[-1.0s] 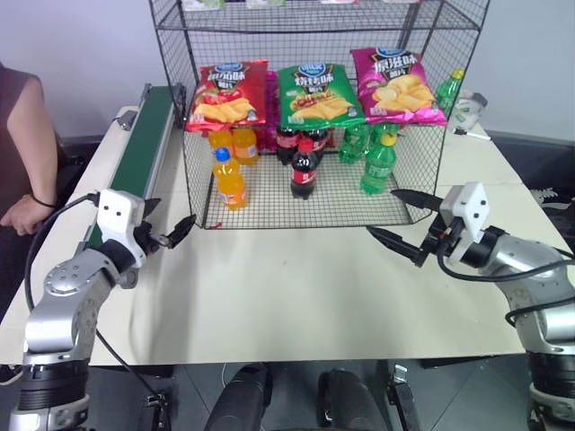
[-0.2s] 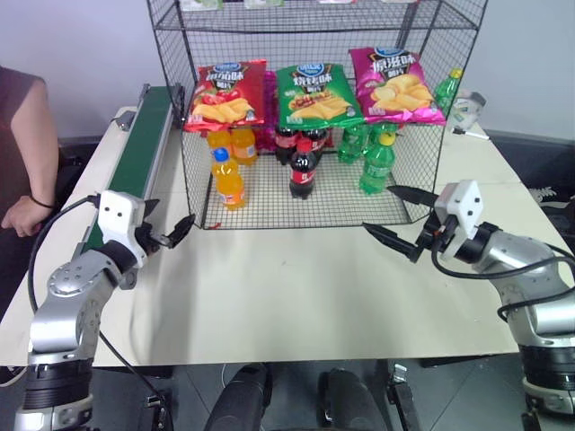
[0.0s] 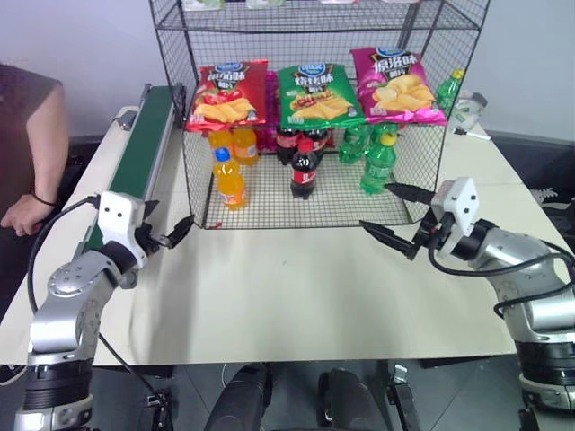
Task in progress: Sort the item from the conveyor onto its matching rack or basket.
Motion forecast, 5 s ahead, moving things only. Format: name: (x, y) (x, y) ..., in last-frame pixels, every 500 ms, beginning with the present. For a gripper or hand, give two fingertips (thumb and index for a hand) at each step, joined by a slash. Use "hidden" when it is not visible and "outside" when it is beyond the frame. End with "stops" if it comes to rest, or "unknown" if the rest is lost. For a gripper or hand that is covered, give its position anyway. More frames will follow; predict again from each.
orange soda bottle with blue cap: (230, 181) (230, 181) (230, 181) (150, 111) (116, 70) (142, 85) (136, 98) (130, 114) (121, 133) (111, 154) (100, 177)
left gripper: (159, 200)/(194, 215) (156, 207)/(192, 216) (149, 209)/(187, 218) (142, 203)/(182, 210) (133, 199)/(176, 204) (111, 195)/(156, 198) (98, 196)/(144, 197) (77, 196)/(125, 196) (70, 192)/(118, 190) (68, 192)/(117, 190) (69, 189)/(114, 186)
right gripper: (359, 221)/(384, 185) (356, 215)/(381, 181) (363, 216)/(393, 189) (337, 220)/(367, 192) (313, 226)/(342, 193) (305, 229)/(334, 194) (307, 233)/(336, 201) (304, 242)/(332, 211) (303, 245)/(331, 214) (302, 245)/(330, 213) (300, 243)/(328, 210)
human hand: (2, 224)/(20, 234) (135, 167)/(154, 159) (221, 154)/(234, 140) (128, 82)/(146, 75) (92, 48)/(112, 41) (113, 62)/(138, 56) (24, 145)/(42, 147) (21, 220)/(31, 227) stops

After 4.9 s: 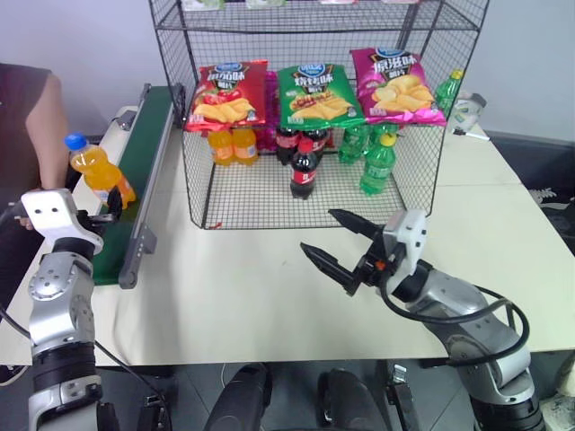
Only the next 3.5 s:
orange soda bottle with blue cap: (102, 172) (92, 194) (94, 186) (185, 188) (227, 187) stops
left gripper: (69, 189)/(116, 186) (66, 189)/(105, 185) (70, 174)/(109, 169) (167, 177)/(200, 177) (212, 175)/(240, 176) (216, 172)/(247, 171) (208, 172)/(246, 171) (201, 175)/(239, 181)
right gripper: (300, 242)/(328, 210) (299, 244)/(327, 211) (299, 244)/(326, 211) (309, 240)/(338, 211) (313, 233)/(344, 205) (311, 224)/(343, 196) (308, 223)/(338, 195) (305, 228)/(336, 199)

